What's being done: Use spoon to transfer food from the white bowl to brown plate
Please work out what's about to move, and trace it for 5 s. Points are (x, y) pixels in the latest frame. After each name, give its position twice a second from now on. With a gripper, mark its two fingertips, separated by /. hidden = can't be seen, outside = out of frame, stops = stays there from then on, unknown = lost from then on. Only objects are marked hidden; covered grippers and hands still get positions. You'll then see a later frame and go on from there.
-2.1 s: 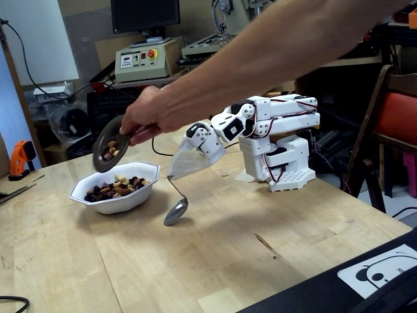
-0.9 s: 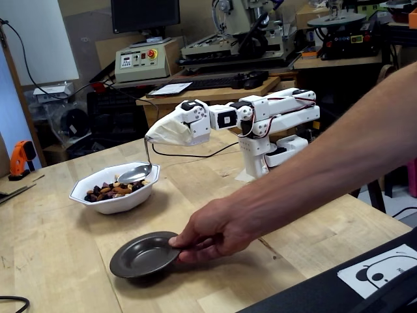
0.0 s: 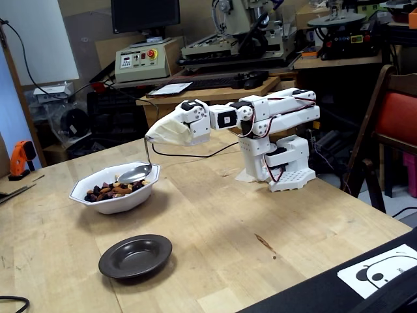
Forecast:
metal spoon: (139, 169) (139, 169) (139, 169) (134, 172) (128, 171) (126, 171) (126, 172) (125, 172) (126, 173) (129, 177) (134, 183)
white robot gripper: (146, 136)/(148, 140) (146, 136)/(148, 140) (146, 136)/(148, 140) (138, 137)/(140, 142) (129, 137)/(131, 141) (124, 139)/(126, 143) (120, 142)/(123, 146) (117, 145)/(119, 149) (116, 147)/(119, 151) (120, 151)/(122, 155) (124, 158)/(127, 162)

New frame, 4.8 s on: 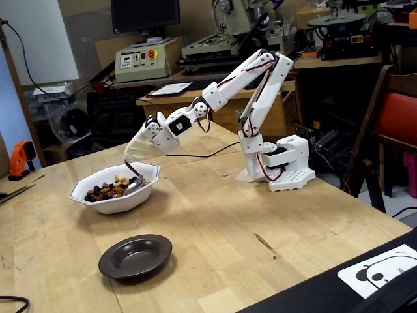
metal spoon: (134, 183) (134, 183) (132, 183) (131, 183) (129, 184) (124, 186) (120, 187) (115, 188) (100, 186) stops
dark raisin: (88, 198) (88, 198) (88, 198) (88, 198) (88, 198) (88, 198) (88, 198) (88, 198) (65, 226) (57, 236) (56, 236)
brown almond: (106, 190) (106, 190) (106, 190) (106, 190) (106, 190) (106, 190) (106, 190) (105, 190) (77, 218) (43, 262) (38, 269)
white robot gripper: (124, 158)/(127, 162) (124, 158)/(127, 162) (123, 159)/(126, 163) (122, 160)/(125, 164) (119, 163)/(122, 166) (111, 166)/(114, 170) (106, 169)/(109, 173) (102, 168)/(105, 172) (92, 162)/(95, 167) (91, 162)/(94, 166) (92, 159)/(94, 163)

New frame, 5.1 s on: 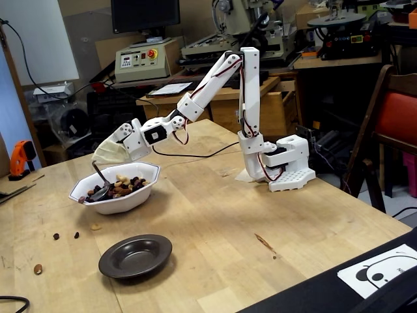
metal spoon: (101, 186) (101, 186) (98, 181) (90, 161) (88, 142) (93, 128) (95, 128) (97, 138) (109, 153) (122, 167) (124, 171)
dark raisin: (88, 199) (88, 199) (83, 194) (74, 173) (75, 151) (87, 134) (89, 134) (90, 144) (102, 160) (114, 176) (117, 180)
white robot gripper: (93, 158)/(94, 162) (93, 157)/(94, 161) (90, 151)/(92, 155) (87, 131)/(89, 134) (89, 110)/(91, 114) (100, 94)/(101, 98) (104, 93)/(106, 98) (107, 100)/(108, 104) (116, 113)/(118, 118) (126, 126)/(128, 131) (130, 132)/(132, 136)

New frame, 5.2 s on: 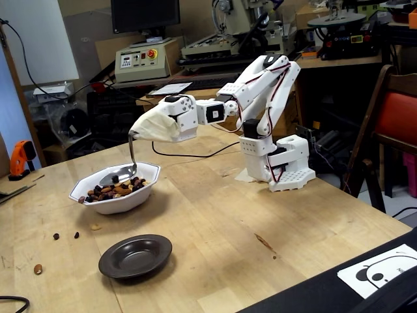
metal spoon: (123, 170) (131, 179) (136, 195) (140, 208) (146, 221) (145, 223) (143, 222) (141, 221) stops
dark raisin: (115, 179) (127, 188) (132, 204) (138, 217) (144, 231) (141, 235) (140, 234) (137, 233) stops
white robot gripper: (130, 132)/(132, 136) (138, 137)/(141, 142) (139, 154)/(142, 158) (141, 169)/(144, 172) (145, 183)/(148, 187) stops

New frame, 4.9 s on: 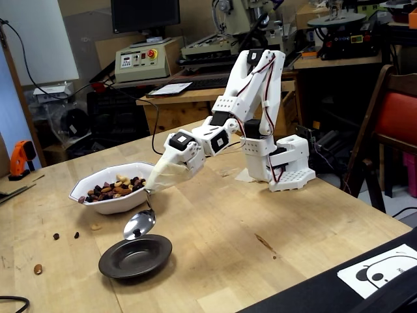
metal spoon: (141, 221) (132, 213) (126, 209) (138, 215) (140, 216) (140, 216) (138, 215) (135, 214) (135, 214) stops
dark raisin: (137, 233) (126, 224) (122, 221) (141, 253) (139, 252) stops
white robot gripper: (145, 188)/(149, 192) (137, 178)/(140, 182) (137, 178)/(140, 182) (149, 181)/(153, 185) (152, 182)/(156, 186) (152, 182)/(156, 186) (149, 181)/(153, 185) (145, 180)/(149, 184) (142, 179)/(145, 183) (138, 178)/(141, 182) (133, 176)/(136, 180)

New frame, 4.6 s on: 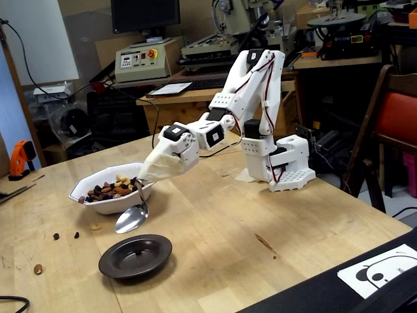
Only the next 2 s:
metal spoon: (134, 214) (131, 212) (133, 209) (136, 203) (130, 195)
white robot gripper: (137, 178)/(141, 182) (132, 176)/(135, 180) (130, 172)/(134, 176) (130, 166)/(134, 170) (126, 158)/(128, 162)

